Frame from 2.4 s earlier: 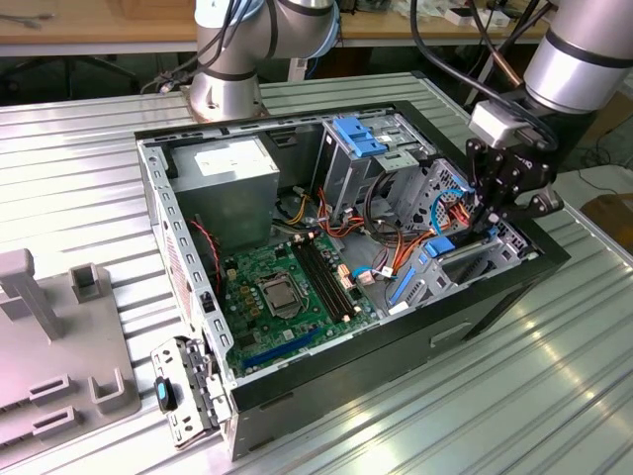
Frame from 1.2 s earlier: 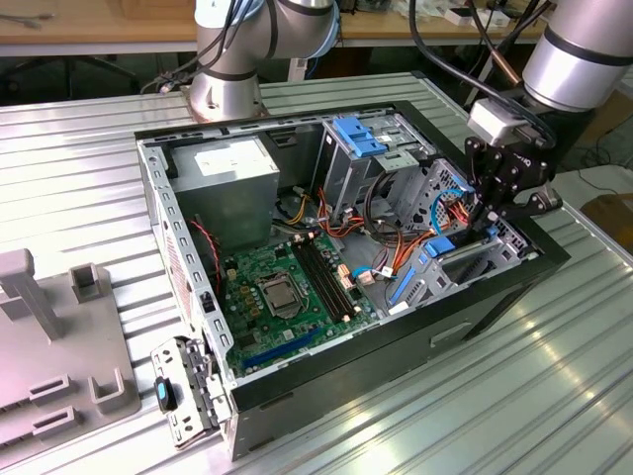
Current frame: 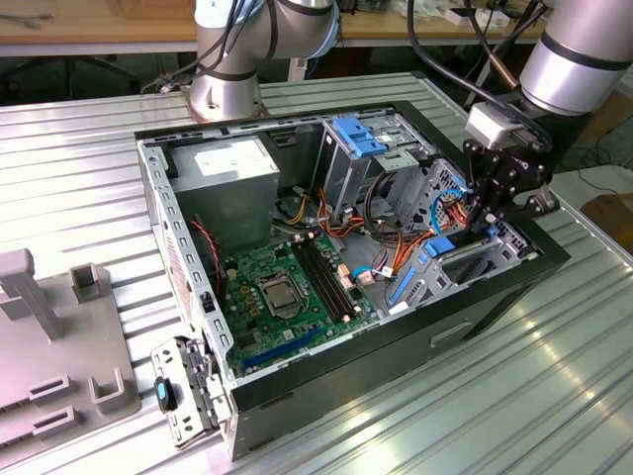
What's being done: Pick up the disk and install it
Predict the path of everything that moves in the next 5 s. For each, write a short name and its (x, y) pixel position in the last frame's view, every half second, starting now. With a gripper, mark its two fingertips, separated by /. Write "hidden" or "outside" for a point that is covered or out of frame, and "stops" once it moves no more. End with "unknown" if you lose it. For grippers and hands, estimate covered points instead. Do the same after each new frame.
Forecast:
gripper: (478, 220)/(481, 224) (477, 221)/(480, 225) (476, 223)/(479, 226) (475, 222)/(479, 227) (475, 219)/(482, 226) (477, 216)/(485, 223) (478, 216)/(485, 222) (482, 218)/(482, 219) (482, 218)/(482, 218) (487, 211)/(487, 211) (494, 203)/(495, 203)

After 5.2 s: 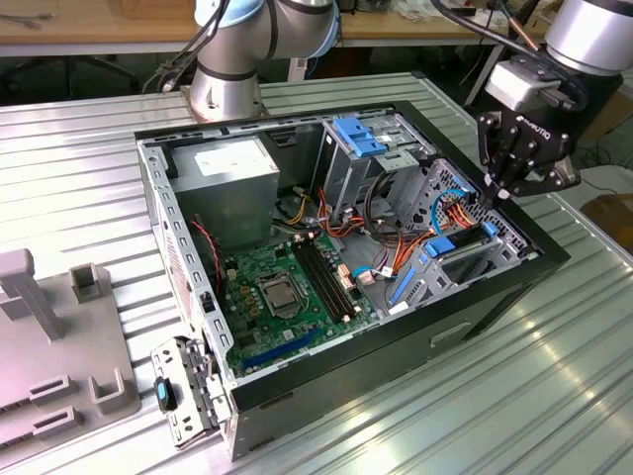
gripper: (494, 202)/(494, 202) (491, 198)/(492, 198) (491, 190)/(491, 191) (482, 183)/(494, 194) (469, 176)/(484, 189) (464, 181)/(479, 194) (464, 182)/(478, 195) (468, 187)/(474, 193) (470, 189)/(473, 192) (476, 197)/(480, 201) (474, 201)/(478, 205)

